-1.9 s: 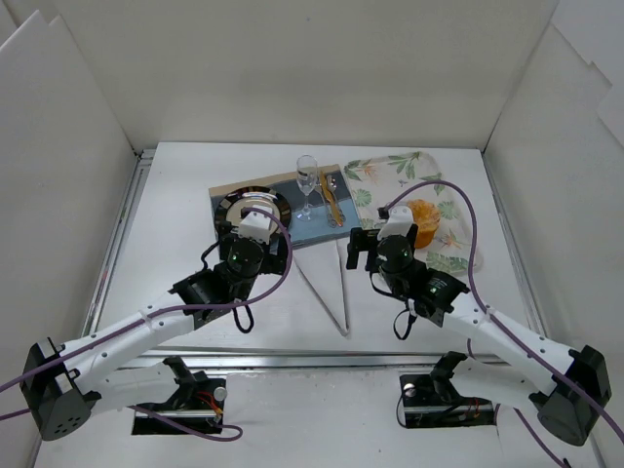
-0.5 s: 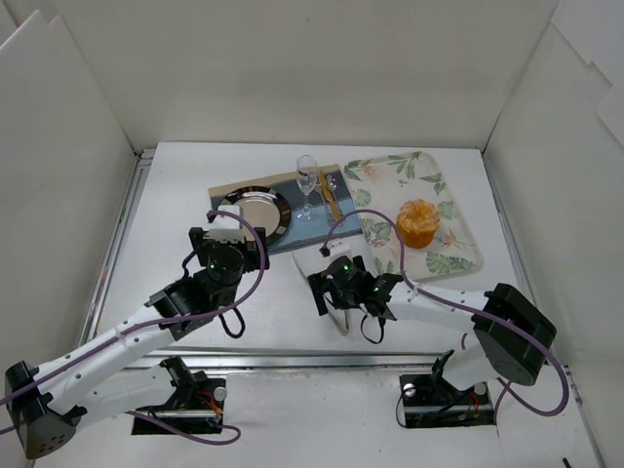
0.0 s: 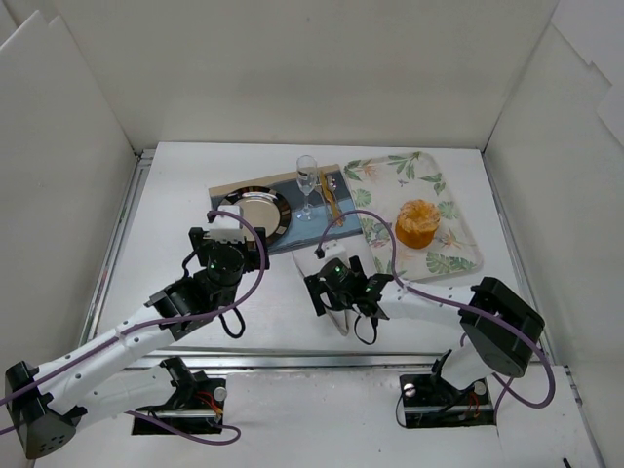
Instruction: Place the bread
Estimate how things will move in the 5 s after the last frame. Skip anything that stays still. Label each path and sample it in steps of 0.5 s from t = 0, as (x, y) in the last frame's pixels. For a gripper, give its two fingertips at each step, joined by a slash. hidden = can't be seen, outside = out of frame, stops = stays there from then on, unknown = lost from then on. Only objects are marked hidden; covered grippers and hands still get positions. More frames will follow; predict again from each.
metal tongs: (330, 289) (330, 289) (327, 289) (366, 261) hidden hidden (415, 224) stops
right gripper: (312, 284)/(355, 264) (307, 287)/(350, 266) (310, 285)/(344, 267) (346, 249)/(385, 239) (383, 223)/(425, 218) (398, 215)/(439, 210) (392, 214)/(434, 209) (389, 213)/(431, 207) (391, 212)/(428, 207) (394, 212)/(425, 207) (399, 209)/(427, 205)

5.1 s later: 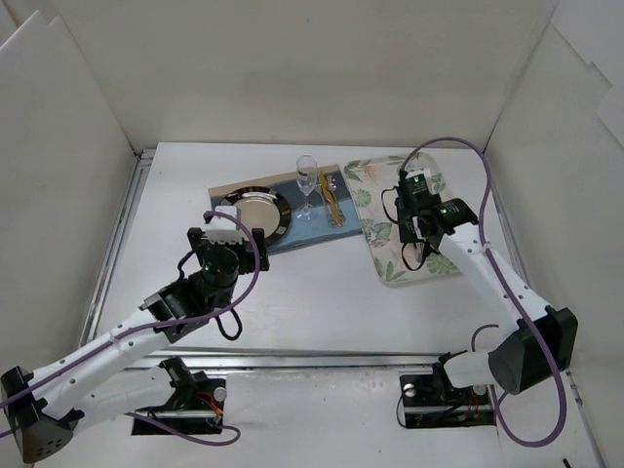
round orange bread: hidden (392, 220) (335, 242) (267, 219) (253, 207) stops
metal tongs: (416, 220) (404, 240) (362, 266) (286, 233) (261, 214) (259, 213) (258, 213) (259, 213) (261, 214) (298, 239) (386, 248)
left gripper: (195, 230)/(257, 231) (190, 232)/(254, 229) (172, 243)/(234, 229) (143, 269)/(200, 237) (123, 286)/(176, 245) (122, 287)/(174, 246) stops
right gripper: (401, 208)/(428, 204) (385, 219)/(414, 211) (348, 247)/(370, 233) (266, 221)/(285, 204) (241, 209)/(259, 191) (240, 210)/(259, 193) (237, 213)/(262, 191) (234, 212)/(264, 189) (232, 209)/(264, 186) (272, 232)/(305, 210) (372, 222)/(407, 215)

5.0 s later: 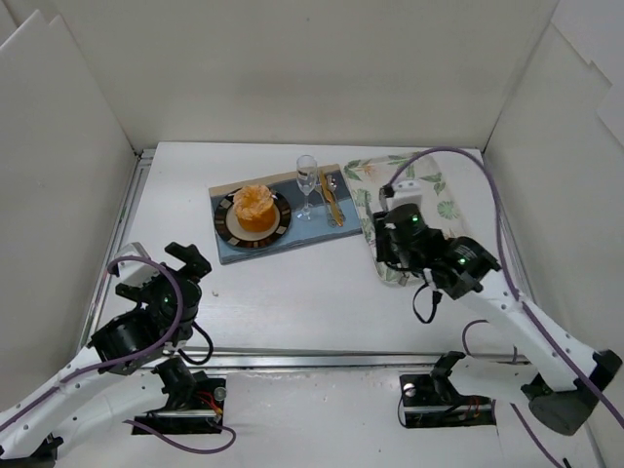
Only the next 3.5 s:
metal tongs: (392, 248) (377, 268) (357, 283) (345, 287) (333, 291) stops
left gripper: (120, 288)/(171, 247) (120, 287)/(171, 246) (120, 287)/(171, 245) (120, 286)/(171, 245) (120, 286)/(172, 245) (120, 285)/(173, 244) (183, 240)/(246, 236) (204, 230)/(267, 248)
right gripper: (378, 220)/(413, 214) (369, 249)/(400, 239) (350, 268)/(379, 255) (334, 277)/(367, 262) (319, 286)/(355, 269) (311, 267)/(360, 247) (367, 240)/(435, 230) (392, 248)/(463, 243)

